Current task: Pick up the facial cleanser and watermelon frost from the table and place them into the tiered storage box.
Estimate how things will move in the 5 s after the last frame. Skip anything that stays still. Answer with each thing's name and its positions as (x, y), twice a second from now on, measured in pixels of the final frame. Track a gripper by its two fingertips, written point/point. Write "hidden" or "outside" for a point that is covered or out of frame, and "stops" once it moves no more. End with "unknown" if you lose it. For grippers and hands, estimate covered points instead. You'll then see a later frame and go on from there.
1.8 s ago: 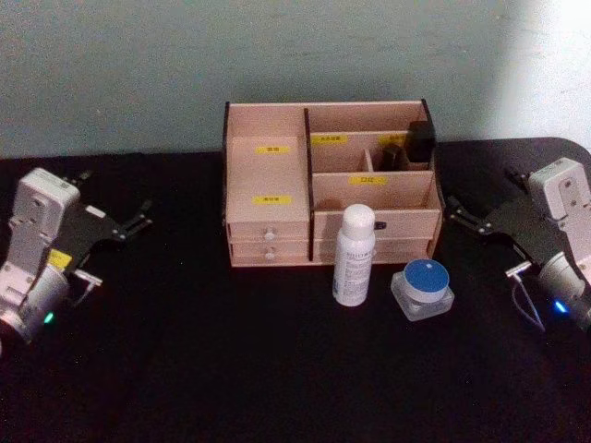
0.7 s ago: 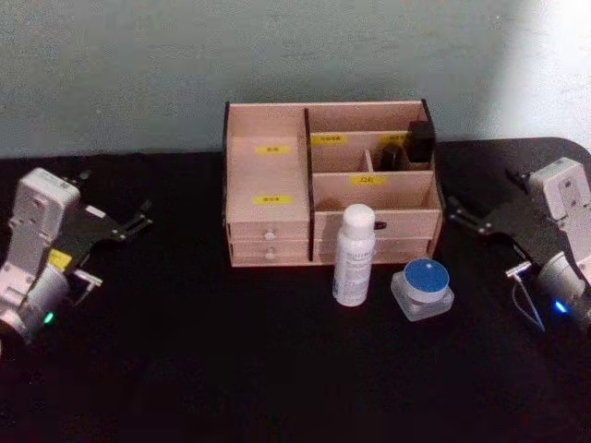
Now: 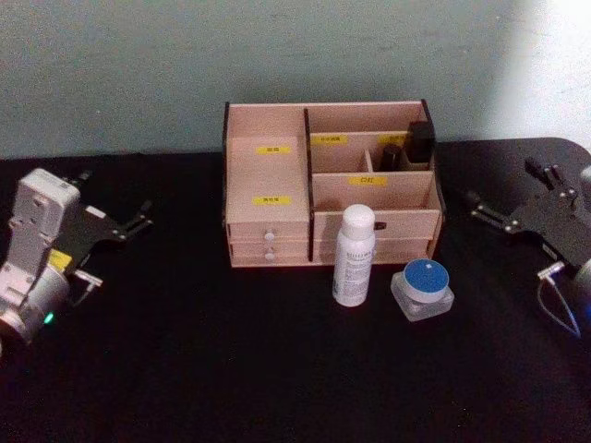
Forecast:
white cleanser bottle: (355, 256) (355, 256) (355, 256) (355, 256) (355, 256) (355, 256) (355, 256) (355, 255) (356, 254) (357, 240) (362, 185)
robot's right gripper: (472, 195)/(528, 162) (418, 242)/(463, 198) (377, 278)/(415, 232) (356, 278)/(391, 236) (343, 267)/(378, 228) (335, 264)/(370, 226) (332, 264)/(367, 227) (336, 258)/(362, 230) (339, 255)/(360, 233) (338, 251)/(358, 227) (345, 181)/(368, 158)

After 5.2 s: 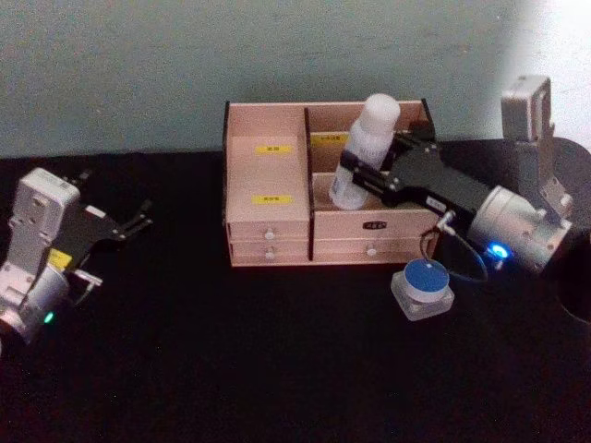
white cleanser bottle: (364, 152) (366, 120) (361, 115) (356, 124) (352, 138) (351, 142) stops
robot's right gripper: (347, 150)/(371, 130) (348, 118)/(374, 101) (345, 114)/(371, 98) (341, 122)/(366, 107) (336, 137)/(360, 122) (335, 143)/(359, 128) (333, 144)/(361, 127) (328, 148)/(369, 123) (334, 134)/(376, 107) (376, 137)/(420, 107) (419, 196)/(461, 162)

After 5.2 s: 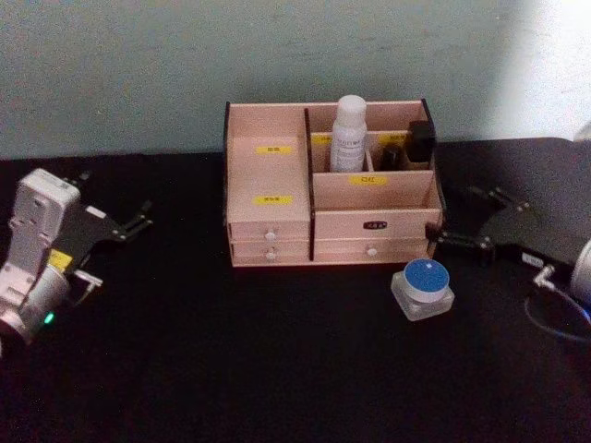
clear jar with blue lid: (423, 290) (423, 290) (423, 290) (423, 290) (423, 290) (423, 290) (423, 290) (422, 290) (421, 290) (407, 281) (384, 266)
robot's right gripper: (430, 227)/(471, 193) (429, 282)/(467, 249) (417, 291)/(453, 258) (412, 291)/(448, 259) (409, 292)/(445, 260) (408, 293)/(444, 260) (408, 293)/(443, 261) (410, 290)/(440, 263) (412, 288)/(438, 265) (412, 289)/(437, 264) (392, 278)/(414, 250)

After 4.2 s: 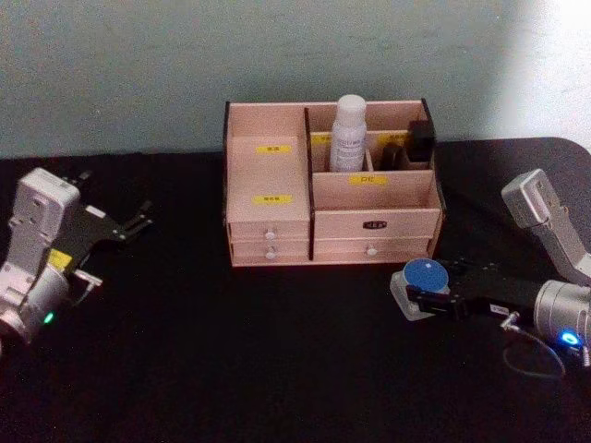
clear jar with blue lid: (421, 290) (398, 275) (375, 260) (338, 230) (307, 198) (286, 171) (274, 165) (264, 165) stops
robot's right gripper: (412, 288)/(438, 265) (407, 288)/(431, 262) (376, 266)/(397, 237) (332, 228)/(354, 197) (293, 196)/(317, 167) (276, 166)/(302, 141) (261, 159)/(287, 136) (255, 161)/(281, 140) (256, 162)/(282, 142) (256, 163)/(282, 142) (252, 167)/(287, 139)

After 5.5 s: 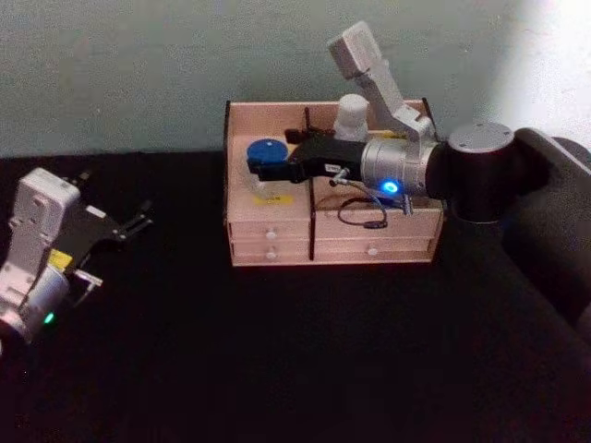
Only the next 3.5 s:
robot's right gripper: (252, 162)/(288, 133) (267, 147)/(304, 117) (348, 172)/(383, 140) (485, 148)/(540, 133) (500, 187)/(558, 173) (498, 195)/(555, 182) stops

